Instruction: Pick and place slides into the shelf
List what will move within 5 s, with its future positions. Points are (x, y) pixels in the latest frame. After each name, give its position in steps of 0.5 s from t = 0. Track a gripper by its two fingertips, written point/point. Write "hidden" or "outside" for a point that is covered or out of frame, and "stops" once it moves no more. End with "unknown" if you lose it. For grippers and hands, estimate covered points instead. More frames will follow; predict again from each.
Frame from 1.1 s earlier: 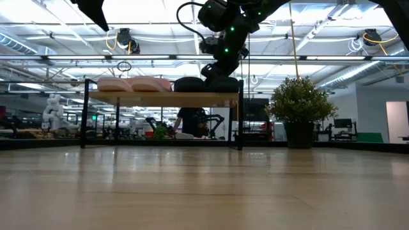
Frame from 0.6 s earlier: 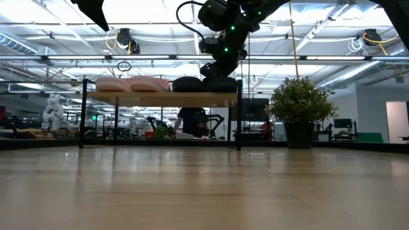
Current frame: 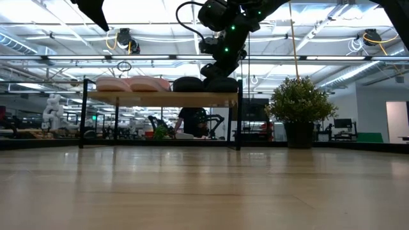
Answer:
robot's left gripper: (108, 31)/(108, 32) (108, 31)/(108, 32) (107, 32)/(108, 33) (100, 41)/(100, 41) (72, 29)/(71, 28) outside outside (25, 7)/(19, 3) (68, 42)/(64, 39) (83, 54)/(81, 52) (91, 73)/(89, 72)
robot's right gripper: (215, 89)/(220, 86) (211, 85)/(217, 80) (208, 78)/(214, 74) (215, 12)/(222, 10) outside (301, 22)/(300, 30) (310, 30)/(306, 43) (326, 48)/(320, 61) (320, 53)/(315, 63) (313, 75)/(311, 82) (325, 75)/(316, 82)

